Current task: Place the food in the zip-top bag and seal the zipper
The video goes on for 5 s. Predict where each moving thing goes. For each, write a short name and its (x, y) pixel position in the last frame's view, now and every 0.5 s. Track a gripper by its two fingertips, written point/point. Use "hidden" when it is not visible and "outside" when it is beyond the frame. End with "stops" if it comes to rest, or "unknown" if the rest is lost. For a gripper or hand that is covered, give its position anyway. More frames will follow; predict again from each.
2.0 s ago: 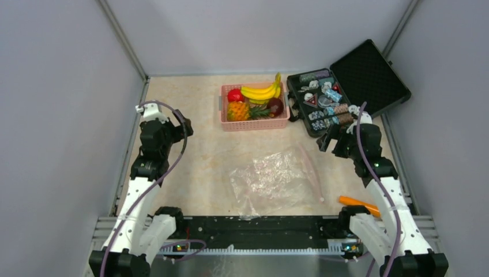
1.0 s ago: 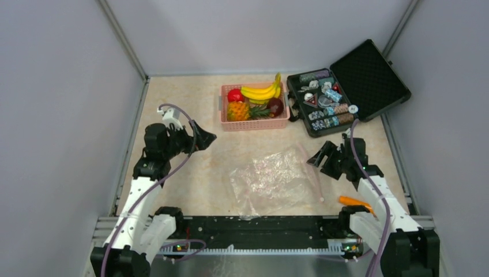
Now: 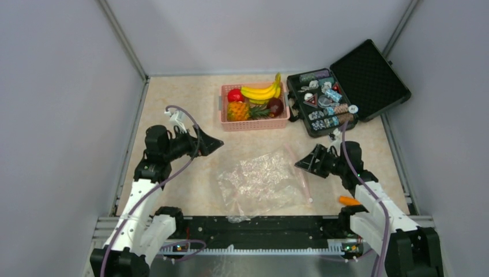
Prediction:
clear zip-top bag: (264, 183) (262, 181) (257, 176) (253, 168) (244, 167) (244, 142) (243, 145) (241, 149) (231, 158) (226, 162) (226, 163)
robot's left gripper: (209, 143)/(222, 142) (212, 144)/(225, 144) (222, 147)/(235, 149) (221, 141)/(236, 144) (205, 139)/(223, 139) (201, 144)/(218, 140) (209, 141)/(222, 134) (204, 138)/(218, 132) (209, 141)/(223, 138) (230, 147)/(247, 144) (228, 140)/(246, 135)
robot's right gripper: (296, 164)/(304, 168) (290, 178)/(293, 179) (286, 169)/(286, 168) (284, 160)/(284, 160) (272, 157)/(272, 157) (268, 140)/(268, 140) (268, 142)/(268, 142) (272, 146)/(272, 146) (257, 152)/(258, 152) (252, 154)/(252, 154) (248, 156)/(248, 156)

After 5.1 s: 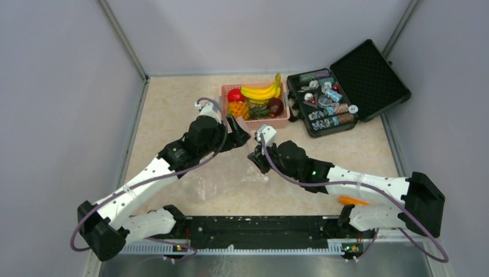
clear zip-top bag: (225, 164) (227, 158) (229, 153) (228, 155) (223, 156) (220, 159) (218, 159) (216, 152) (219, 148) (216, 147) (208, 145)
robot's left gripper: (232, 141)/(249, 136) (236, 140)/(251, 136) (244, 141)/(255, 139) (248, 139)/(248, 139) (240, 140)/(240, 140) (240, 142)/(240, 142) (230, 148)/(243, 148) (228, 149)/(240, 149) (235, 143)/(243, 144) (227, 140)/(227, 140) (214, 137)/(214, 137)
robot's right gripper: (248, 156)/(248, 155) (251, 154)/(252, 154) (250, 152)/(251, 152) (249, 153)/(250, 152) (255, 147)/(266, 140) (248, 151)/(256, 147) (242, 150)/(242, 150) (242, 143)/(242, 143) (245, 142)/(245, 142) (245, 144)/(246, 144) (240, 143)/(241, 143)

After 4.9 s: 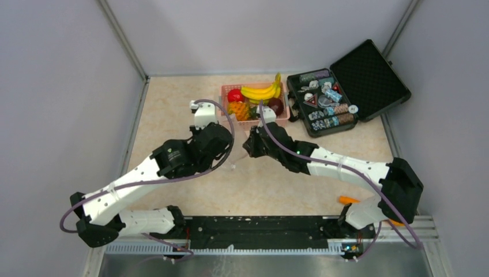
clear zip-top bag: (212, 145) (188, 146) (192, 149) (193, 152) (194, 152) (196, 153) (197, 153) stops
pink plastic basket: (254, 106) (254, 106) (254, 106) (255, 108) (259, 135) (263, 141) stops
toy pineapple: (247, 112) (247, 112) (247, 112) (247, 113) (256, 145) (258, 149) (258, 149) (258, 149) (254, 150) stops
yellow banana bunch: (263, 91) (263, 91) (263, 91) (263, 92) (262, 118) (267, 122) stops
bright red round fruit: (235, 96) (235, 96) (235, 96) (235, 97) (236, 131) stops
robot's left gripper: (214, 135)/(214, 135) (199, 144)/(199, 144) (204, 145)/(204, 145) (205, 148)/(205, 148) (203, 147)/(203, 147) (208, 149)/(208, 149) (211, 149)/(211, 149) stops
robot's right gripper: (244, 145)/(244, 145) (236, 144)/(246, 139) (253, 117)/(265, 116) (252, 120)/(263, 118) (266, 147)/(276, 143) (271, 149)/(284, 146) (269, 135)/(279, 142) (268, 137)/(278, 145) (264, 143)/(269, 147) (267, 140)/(267, 140) (262, 139)/(270, 144)

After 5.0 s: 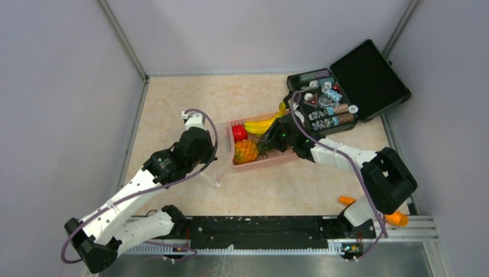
clear zip-top bag: (200, 153) (200, 153) (200, 153) (201, 153) (208, 155) (212, 156) (215, 155) (214, 155) (215, 154) (217, 151) (216, 150)
toy pineapple: (253, 150) (253, 149) (253, 148) (256, 146) (266, 136) (264, 137) (256, 136) (253, 137) (251, 139) (248, 135) (244, 130)
robot's left gripper: (214, 150)/(214, 150) (212, 149)/(212, 149) (213, 150)/(213, 150) (214, 150)/(214, 150) (221, 151)/(221, 151) (225, 150)/(225, 150) (228, 150)/(228, 150) (232, 150)/(232, 150) (230, 143)/(230, 143) (231, 142)/(231, 142) (226, 132)/(226, 132)
robot's right gripper: (261, 138)/(268, 143) (258, 138)/(264, 142) (259, 139)/(260, 139) (265, 133)/(265, 134) (273, 120)/(273, 120) (270, 123)/(270, 123) (261, 122)/(261, 122) (257, 121)/(257, 121) (257, 125)/(257, 125) (254, 124)/(254, 124) (236, 119)/(236, 119)

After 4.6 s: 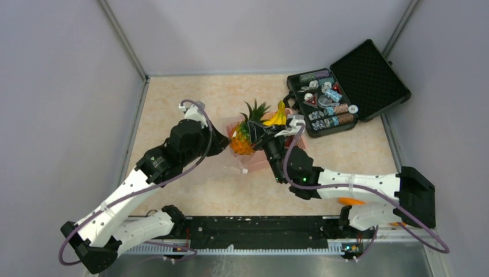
clear zip-top bag: (217, 150) (216, 149) (216, 148) (212, 147) (208, 146) (207, 146) (206, 146) (206, 147) (211, 145) (207, 145) (203, 150)
toy pineapple: (247, 132) (242, 129) (242, 129) (234, 138) (229, 145) (228, 150) (227, 152) (227, 152) (220, 150) (204, 157) (194, 166)
robot's left gripper: (230, 140)/(230, 140) (226, 133)/(226, 133) (222, 131)/(222, 131) (222, 131)/(222, 131) (214, 131)/(214, 131) (214, 132)/(214, 132) (214, 132)/(214, 132) (214, 133)/(214, 133) (215, 133)/(215, 133) (185, 131)/(185, 131) (191, 133)/(191, 133)
robot's right gripper: (250, 120)/(250, 120) (235, 121)/(236, 121) (249, 118)/(250, 118) (231, 128)/(236, 125) (245, 126)/(257, 120) (259, 143)/(266, 144) (251, 150)/(258, 150) (245, 155)/(251, 155) (242, 153)/(242, 153) (232, 126)/(232, 125) (231, 138)/(231, 138)

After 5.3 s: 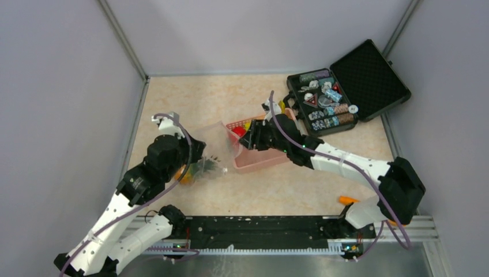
yellow banana bunch: (267, 124) (267, 124) (267, 124) (267, 124) (268, 124) (270, 124) (269, 108) (267, 108) (250, 127) (245, 133) (239, 135)
robot's left gripper: (203, 143)/(203, 143) (204, 141)/(204, 141) (206, 139)/(206, 139) (209, 140)/(209, 140) (209, 140)/(209, 140) (209, 140)/(209, 140) (211, 140)/(211, 140) (213, 139)/(213, 139) (213, 139)/(213, 139) (215, 139)/(215, 139) (219, 140)/(219, 140)
robot's right gripper: (239, 141)/(248, 140) (263, 124)/(278, 125) (276, 116)/(292, 118) (278, 100)/(290, 101) (280, 108)/(284, 107) (285, 109)/(286, 109) (291, 94)/(292, 94) (292, 93)/(294, 93) (271, 110)/(272, 109) (261, 117)/(263, 116) (247, 121)/(248, 120)

